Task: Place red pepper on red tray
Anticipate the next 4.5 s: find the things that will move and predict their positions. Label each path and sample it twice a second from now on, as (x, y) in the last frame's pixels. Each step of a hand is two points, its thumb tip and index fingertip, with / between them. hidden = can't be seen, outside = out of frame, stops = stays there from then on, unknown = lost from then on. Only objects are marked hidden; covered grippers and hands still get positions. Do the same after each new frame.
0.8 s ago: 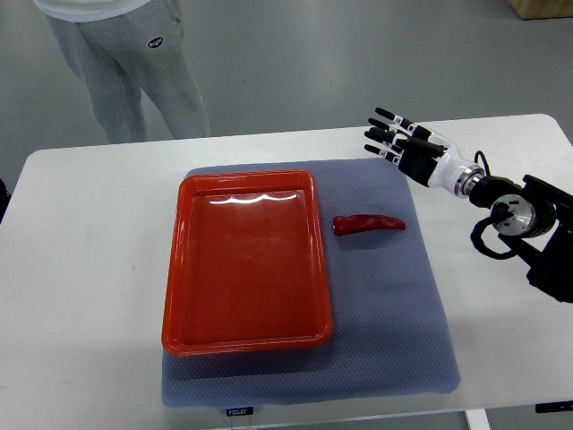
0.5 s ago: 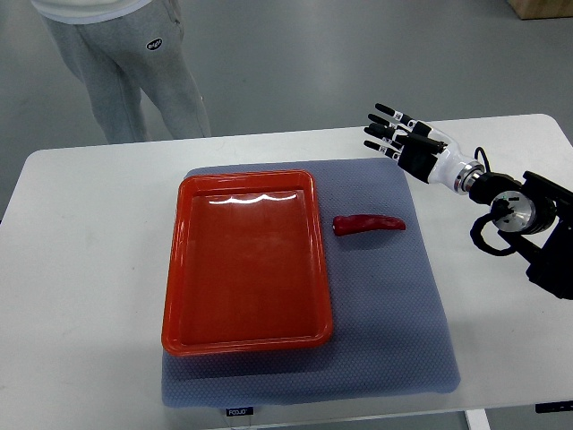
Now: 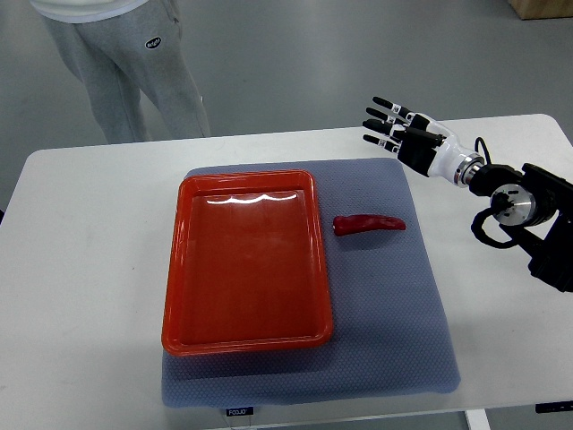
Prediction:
red pepper: (367, 224) (367, 224) (367, 224) (367, 224) (365, 223) (353, 204) (294, 208) (261, 228) (263, 243) (265, 250)
right hand (robot): (394, 133)/(373, 99) (354, 185)/(339, 135) (390, 212)/(351, 165) (372, 237)/(336, 194) (369, 234)/(344, 210) (357, 212)/(338, 197) (299, 215)/(280, 201) (266, 223)/(242, 198) (267, 221)/(236, 173) (278, 170)/(262, 116)
hand (human) on the left: outside outside outside outside (67, 43)/(96, 46) (34, 86)/(53, 94) (35, 58)/(35, 63) outside outside outside

